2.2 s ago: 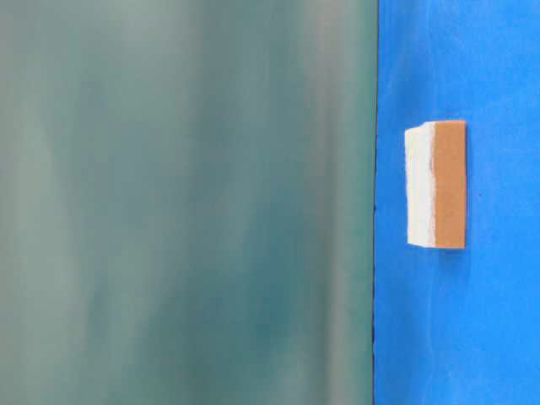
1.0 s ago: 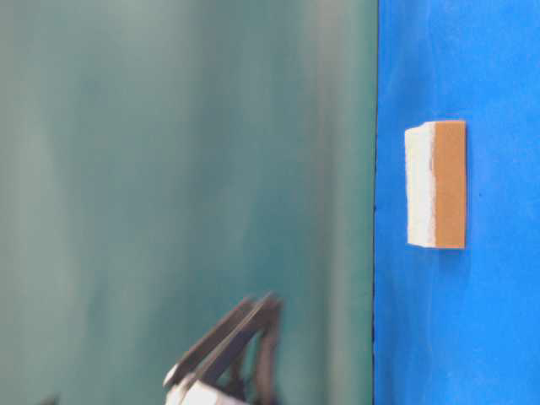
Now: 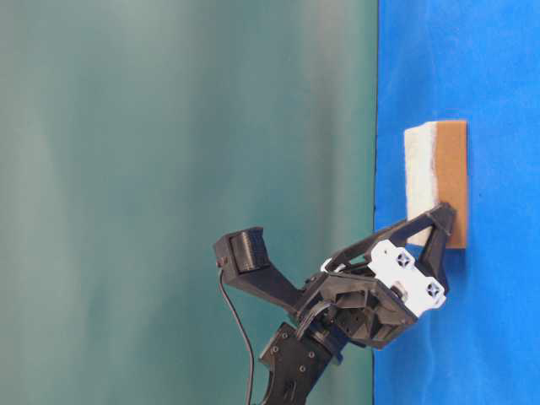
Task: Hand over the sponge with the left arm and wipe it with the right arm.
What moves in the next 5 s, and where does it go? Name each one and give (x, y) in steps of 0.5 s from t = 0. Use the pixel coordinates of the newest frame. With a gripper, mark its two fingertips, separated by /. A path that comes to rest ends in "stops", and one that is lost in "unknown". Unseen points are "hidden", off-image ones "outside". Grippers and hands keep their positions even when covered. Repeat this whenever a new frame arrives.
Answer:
orange and white sponge: (436, 185) (436, 186) (381, 188) (327, 186) (327, 183) (327, 183) (330, 184) (337, 189) (346, 187) (355, 183) (407, 181)
left gripper: (451, 208)/(427, 214) (449, 210)/(433, 213) (389, 216)/(378, 216) (331, 222)/(321, 221) (333, 224)/(323, 222) (333, 224)/(323, 222) (334, 224)/(324, 222) (338, 226)/(327, 224) (317, 239)/(306, 235) (289, 254)/(278, 248) (243, 310)/(231, 302)
right gripper: outside outside outside outside outside (216, 57)/(203, 66) (313, 160)/(290, 166) (349, 181)/(320, 178) (352, 179)/(331, 174) (352, 172)/(340, 167) (403, 170)/(389, 166)

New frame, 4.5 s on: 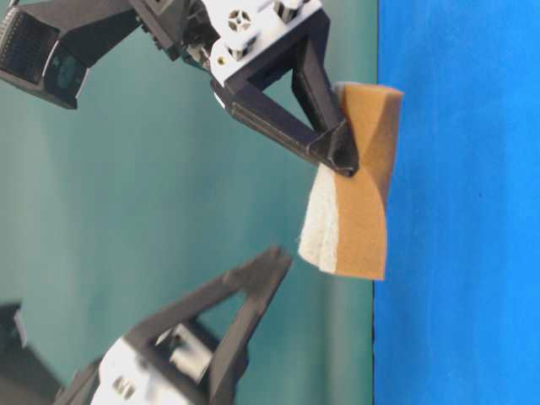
orange and white sponge: (355, 183) (408, 181) (467, 180) (513, 179) (484, 173) (465, 168) (483, 171) hidden (503, 158) (521, 161) (538, 165)
left gripper: (288, 254)/(278, 248) (242, 312)/(230, 304) (197, 368)/(183, 359) (198, 368)/(184, 359) (200, 369)/(185, 359) (204, 370)/(188, 359) (205, 370)/(190, 359) (205, 370)/(190, 359) (206, 371)/(190, 360) (208, 372)/(193, 360) (210, 373)/(196, 361)
right gripper: (352, 172)/(340, 167) (404, 170)/(391, 166) (462, 169)/(447, 165) (508, 171)/(490, 167) (481, 167)/(467, 164) (473, 160)/(460, 158) (504, 159)/(488, 157) outside (499, 146)/(485, 147) (520, 141)/(511, 142) (538, 135)/(537, 138)

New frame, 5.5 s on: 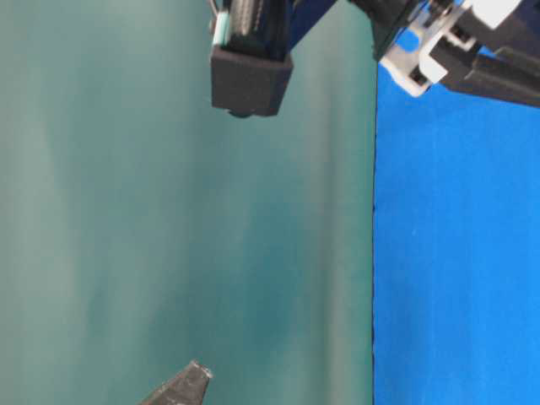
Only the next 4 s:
orange and white sponge: hidden (512, 154) (506, 157) stops
right gripper: outside (508, 145)/(490, 146) (507, 149)/(484, 151) (496, 152)/(465, 155) (463, 148)/(421, 155) (313, 121)/(285, 133) (252, 92)/(234, 106) (193, 24)/(185, 33) outside

